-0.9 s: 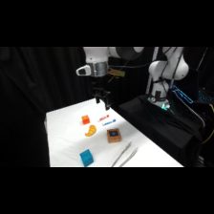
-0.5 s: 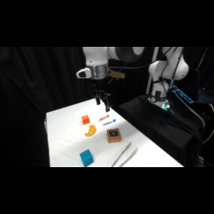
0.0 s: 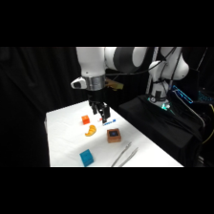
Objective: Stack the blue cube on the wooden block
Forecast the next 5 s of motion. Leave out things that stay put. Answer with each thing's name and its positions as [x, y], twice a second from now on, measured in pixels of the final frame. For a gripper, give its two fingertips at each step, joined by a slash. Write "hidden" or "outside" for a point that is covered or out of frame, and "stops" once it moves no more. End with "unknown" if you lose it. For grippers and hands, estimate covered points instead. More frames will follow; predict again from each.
blue cube: [87, 158] [87, 158] [87, 158] [87, 158] [87, 158] [87, 158] [87, 158] [86, 158] [85, 155] [89, 146] [98, 135]
gripper: [95, 113]/[104, 122] [88, 124]/[96, 135] [84, 135]/[90, 148] [84, 144]/[90, 158] [83, 146]/[89, 161] [86, 148]/[91, 162] [86, 150]/[91, 163] [86, 154]/[89, 162] [85, 152]/[87, 160] [88, 143]/[90, 150] [98, 133]/[101, 139]

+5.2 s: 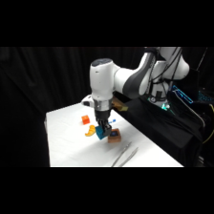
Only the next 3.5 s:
blue cube: [102, 131] [109, 126] [113, 127] [117, 129] [117, 132] stops
gripper: [101, 130]/[104, 135] [108, 124]/[111, 129] [115, 124]/[118, 128] [117, 127]/[120, 131] [116, 130]/[119, 135] [115, 130]/[118, 135] [111, 125]/[117, 134] [112, 122]/[119, 131]

